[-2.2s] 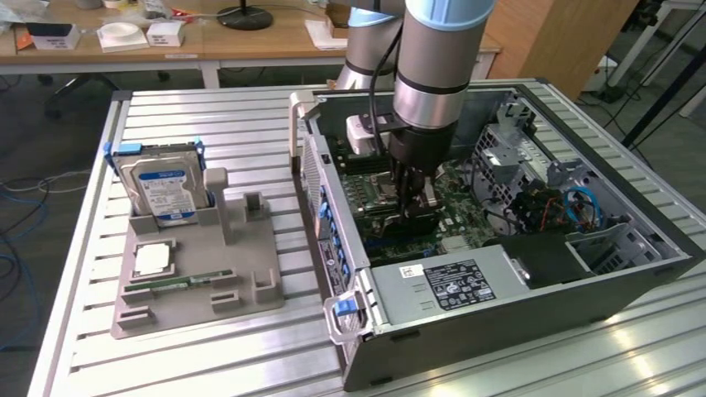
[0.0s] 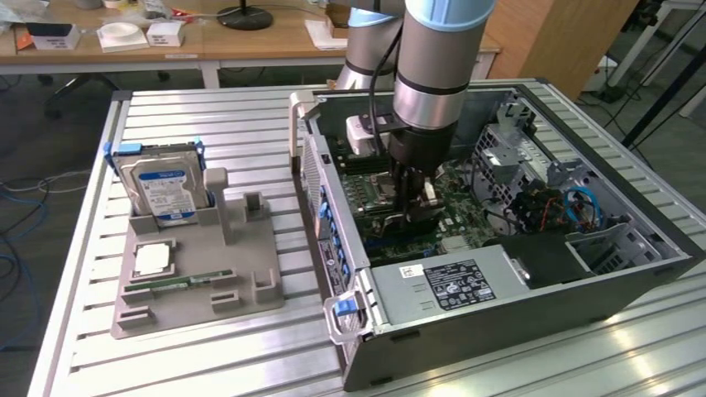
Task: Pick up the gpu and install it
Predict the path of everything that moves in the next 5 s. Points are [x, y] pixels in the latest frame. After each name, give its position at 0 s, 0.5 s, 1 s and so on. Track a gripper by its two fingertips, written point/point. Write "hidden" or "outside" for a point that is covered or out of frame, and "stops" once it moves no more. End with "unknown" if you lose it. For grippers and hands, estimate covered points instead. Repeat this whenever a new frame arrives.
gripper: [400, 212]/[407, 227] [401, 205]/[409, 224] [403, 203]/[409, 218] [405, 208]/[407, 213] [406, 211]/[406, 211] [406, 211]/[406, 211] [406, 211]/[406, 211] [406, 212]/[406, 212] stops

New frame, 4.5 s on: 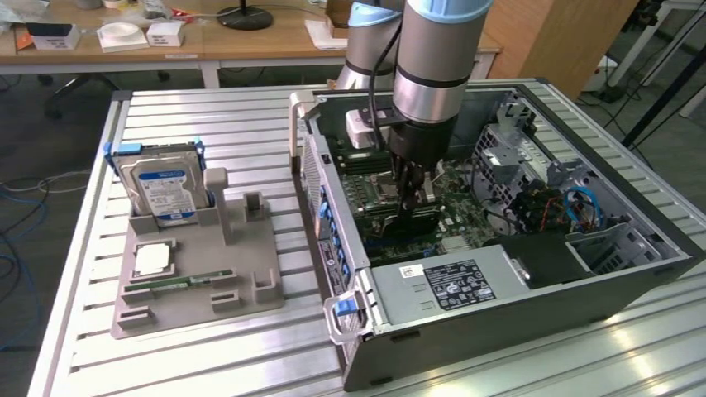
gripper: [403, 215]/[403, 215] [403, 216]/[403, 216] [403, 215]/[403, 216] [402, 215]/[402, 215] [400, 215]/[400, 216] [398, 216]/[398, 216] [397, 216]/[397, 216] [396, 217]/[396, 217] [396, 213]/[396, 213] [394, 208]/[394, 208] [385, 207]/[385, 207]

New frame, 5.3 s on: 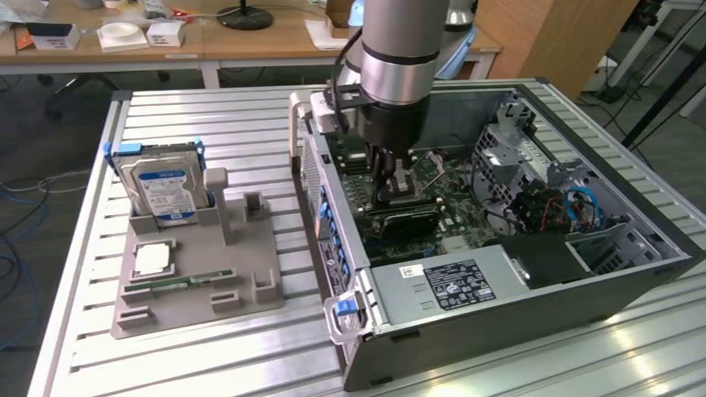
gripper: [380, 207]/[380, 208] [372, 208]/[372, 208] [361, 209]/[361, 209] [358, 209]/[358, 209] [355, 208]/[355, 208] [353, 207]/[353, 207] stops

